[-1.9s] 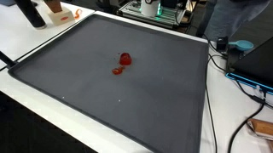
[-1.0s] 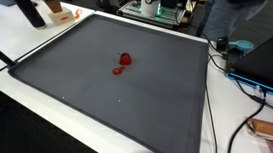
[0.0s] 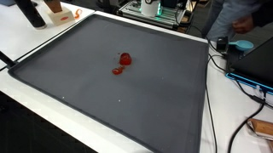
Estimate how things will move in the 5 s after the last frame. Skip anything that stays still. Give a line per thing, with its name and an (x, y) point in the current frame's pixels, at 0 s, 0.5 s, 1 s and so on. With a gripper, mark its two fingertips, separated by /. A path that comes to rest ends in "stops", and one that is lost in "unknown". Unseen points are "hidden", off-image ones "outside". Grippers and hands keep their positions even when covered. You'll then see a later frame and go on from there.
thin wooden stick: hidden hidden hidden hidden hidden hidden hidden (128, 25) (129, 42) (132, 50) (135, 52)
gripper: outside outside outside outside outside outside outside (121, 17)/(124, 16) (124, 36)/(126, 35) (127, 44)/(129, 43) (132, 47)/(134, 46)

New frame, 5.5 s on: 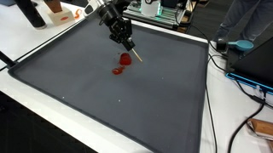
thin wooden stick: (136, 54) (139, 52) (140, 46) (141, 38) (141, 30) (139, 26) (136, 26) (134, 26) (128, 28) (112, 33) (112, 36)
gripper: (131, 49)/(133, 48) (133, 46)/(135, 45) (133, 41)/(135, 39) (133, 31)/(135, 29) (135, 21)/(138, 20) (132, 17)/(135, 17) (130, 16)/(133, 16) (130, 16)/(133, 16) (125, 18)/(128, 18) (111, 24)/(113, 26) (115, 29)/(116, 31)

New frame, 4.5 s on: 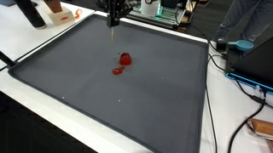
thin wooden stick: (112, 33) (112, 35) (112, 38) (111, 40) (108, 41) (107, 41) hidden hidden hidden (102, 44) (103, 44)
gripper: (111, 24)/(113, 26) (115, 28)/(116, 31) (114, 32)/(115, 35) (112, 35)/(113, 38) (109, 37)/(110, 40) (107, 39)/(108, 42) (107, 41)/(108, 44) (107, 42)/(107, 44) (105, 41)/(106, 44) (102, 41)/(103, 44) (101, 41)/(102, 43)

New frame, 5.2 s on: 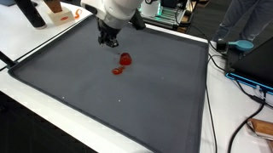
thin wooden stick: (103, 44) (106, 43) (110, 41) (114, 39) (116, 37) (116, 36) (116, 36) (118, 39) (120, 43) (122, 45) (122, 46)
gripper: (101, 40)/(103, 42) (104, 36)/(106, 39) (108, 34)/(109, 36) (111, 31)/(113, 33) (113, 29)/(115, 30) (113, 28)/(116, 30) (113, 29)/(116, 30) (114, 29)/(116, 30) (115, 35)/(118, 36) (118, 39)/(120, 39) (118, 40)/(120, 40)

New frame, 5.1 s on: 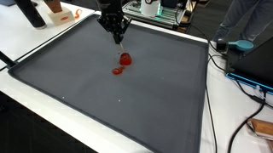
thin wooden stick: (122, 47) (122, 50) (121, 51) (121, 52) (121, 52) (121, 52) (121, 52) (122, 51) (122, 49) (121, 44) (121, 35)
gripper: (118, 40)/(120, 41) (117, 43)/(120, 43) (118, 46)/(120, 47) (117, 48)/(119, 48) (117, 48)/(120, 48) (117, 48)/(120, 49) (118, 48)/(120, 48) (118, 47)/(120, 47) (118, 44)/(120, 44) (116, 37)/(119, 38) (115, 26)/(118, 26)

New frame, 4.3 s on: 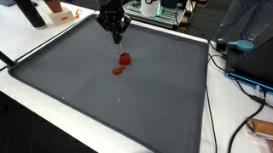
thin wooden stick: (121, 47) (121, 38) (121, 29) (122, 24) (122, 23) (126, 24) (131, 29) (136, 35) (141, 41) (142, 45) (143, 49)
gripper: (117, 40)/(119, 40) (115, 30)/(118, 30) (116, 18)/(119, 18) (117, 11)/(121, 11) (117, 11)/(121, 11) (119, 12)/(122, 12) (128, 23)/(132, 22) (131, 34)/(134, 32) (134, 36)/(137, 34) (134, 40)/(136, 38) (135, 45)/(137, 43)

